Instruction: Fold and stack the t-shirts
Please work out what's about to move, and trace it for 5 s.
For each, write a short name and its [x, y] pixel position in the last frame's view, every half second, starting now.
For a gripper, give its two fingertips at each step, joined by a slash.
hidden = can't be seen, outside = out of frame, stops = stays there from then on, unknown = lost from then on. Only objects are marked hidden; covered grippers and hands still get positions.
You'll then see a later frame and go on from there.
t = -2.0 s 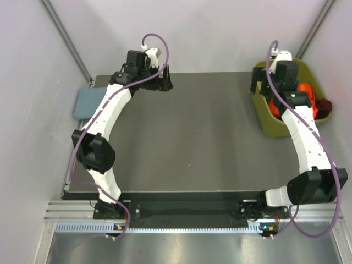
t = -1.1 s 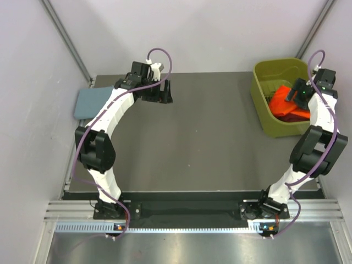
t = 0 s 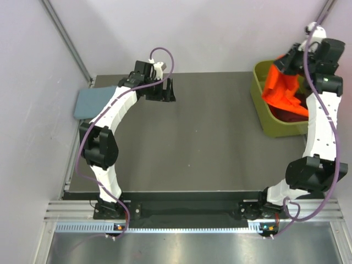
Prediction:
orange t-shirt: [285, 91] [231, 92] [209, 120] [206, 128] [205, 128] [202, 127] [198, 123] [197, 127] [190, 139] [182, 126] [185, 119]
robot's left gripper: [162, 99]/[175, 100] [151, 96]/[167, 97] [146, 95]/[163, 97] [166, 130]/[176, 131] [178, 146]/[188, 147] [185, 143]/[186, 143] [176, 132]/[176, 132] [164, 112]/[164, 112] [155, 114]/[155, 114] [156, 107]/[156, 107] [174, 92]/[174, 92]
robot's right gripper: [275, 62]/[275, 62] [236, 59]/[236, 59] [210, 103]/[223, 101] [219, 120]/[228, 117] [209, 138]/[217, 130] [213, 135]/[215, 132] [214, 119]/[214, 119] [224, 104]/[224, 104] [221, 116]/[221, 116] [212, 102]/[212, 102] [219, 109]/[219, 109]

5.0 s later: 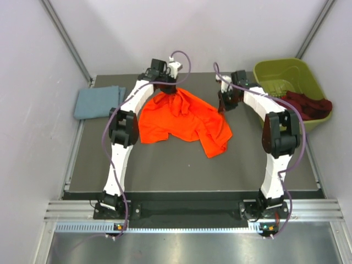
orange t-shirt: [185, 119] [190, 120] [190, 120] [190, 120] [190, 120] [192, 121] [196, 121] [202, 129] stops
robot's left gripper: [176, 92]/[176, 92] [181, 89]/[191, 94] [173, 101]/[182, 106] [158, 121]/[168, 122] [139, 128]/[149, 127] [146, 129]/[146, 129] [160, 104]/[160, 104] [189, 102]/[196, 103] [172, 123]/[180, 122] [181, 153]/[189, 154] [193, 165]/[200, 167]
robot's right gripper: [219, 112]/[219, 112] [215, 115]/[225, 111] [204, 101]/[216, 97] [205, 101]/[217, 101] [203, 102]/[214, 101] [203, 105]/[215, 105] [209, 122]/[219, 123] [203, 137]/[212, 138] [214, 111]/[223, 114] [212, 107]/[222, 109] [214, 107]/[224, 109]

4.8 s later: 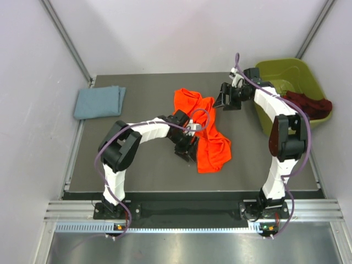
orange t-shirt: [202, 129] [202, 129] [202, 129] [200, 130] [183, 124] [176, 120] [178, 123] [182, 126] stops
robot's left gripper: [190, 161]/[197, 163] [198, 171]/[204, 173] [201, 171]/[202, 172] [190, 165]/[190, 165] [141, 132]/[141, 132] [140, 117]/[140, 117] [142, 111]/[142, 111] [143, 108]/[143, 108] [145, 112]/[145, 112] stops
robot's right gripper: [213, 107]/[223, 109] [215, 106]/[224, 109] [219, 106]/[229, 109] [220, 105]/[230, 107] [219, 88]/[229, 89] [199, 99]/[207, 101] [202, 122]/[203, 123] [206, 114]/[215, 116] [210, 110]/[215, 109] stops

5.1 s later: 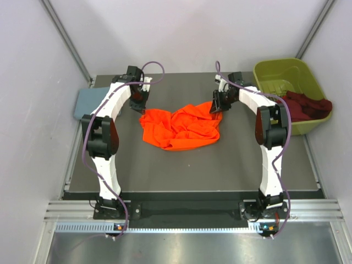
orange t-shirt: [183, 127] [183, 127] [185, 123] [191, 110] [190, 79] [190, 87] [206, 127] [195, 170] [195, 173] [192, 160] [190, 145]
robot's left gripper: [144, 114]/[144, 114] [144, 114]/[144, 114] [144, 113]/[144, 113] [139, 91]/[139, 91] [120, 57]/[120, 57] [101, 66]/[101, 66] [77, 85]/[77, 85] [118, 103]/[118, 103] [138, 130]/[138, 130] [141, 100]/[141, 100] [137, 96]/[137, 96]
robot's right gripper: [210, 113]/[213, 113] [211, 116]/[211, 116] [211, 107]/[211, 107] [217, 69]/[217, 69] [244, 31]/[244, 31] [272, 52]/[272, 52] [348, 95]/[348, 95] [274, 87]/[274, 87] [237, 101]/[237, 101] [228, 76]/[228, 76] [227, 76]/[227, 76]

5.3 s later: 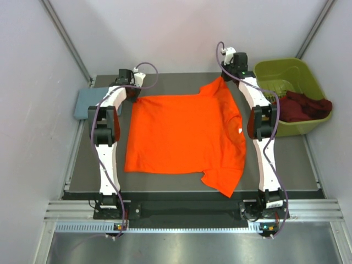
orange t-shirt: [188, 135] [188, 134] [188, 135] [186, 139] [186, 143] [186, 144] stops
robot's left gripper: [135, 101]/[135, 101] [134, 96]/[134, 96] [130, 98]/[130, 98] [129, 102]/[129, 102] [130, 113]/[130, 113] [129, 118]/[129, 118] [129, 119]/[129, 119] [130, 126]/[130, 126] [129, 128]/[129, 128] [120, 123]/[126, 125] [131, 110]/[136, 111]
robot's right gripper: [221, 76]/[221, 76] [222, 73]/[222, 73] [226, 78]/[226, 78] [228, 98]/[228, 98] [229, 106]/[229, 106] [230, 113]/[230, 113] [231, 119]/[231, 119] [230, 123]/[230, 123] [230, 126]/[230, 126] [226, 123]/[234, 120] [220, 111]/[228, 109]

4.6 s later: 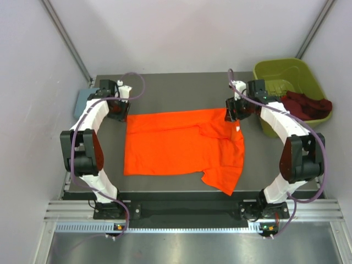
orange t-shirt: [186, 146] [186, 146] [186, 146] [189, 143] [190, 141] [190, 140] [190, 140] [190, 140] [190, 140] [190, 139] [190, 135]
robot's left gripper: [120, 120]/[126, 122] [134, 112]/[138, 113] [138, 118]/[141, 118] [139, 115]/[142, 115] [142, 105]/[144, 105] [121, 116]/[127, 115] [125, 119]/[130, 118] [122, 112]/[127, 112] [125, 117]/[129, 117] [131, 118]/[131, 118] [134, 112]/[134, 112]
robot's right gripper: [225, 120]/[233, 116] [220, 113]/[227, 111] [219, 121]/[228, 120] [219, 113]/[227, 113] [218, 108]/[227, 108] [218, 108]/[227, 108] [218, 108]/[227, 108] [217, 108]/[227, 108] [217, 108]/[226, 108] [218, 108]/[227, 108] [219, 105]/[228, 105]

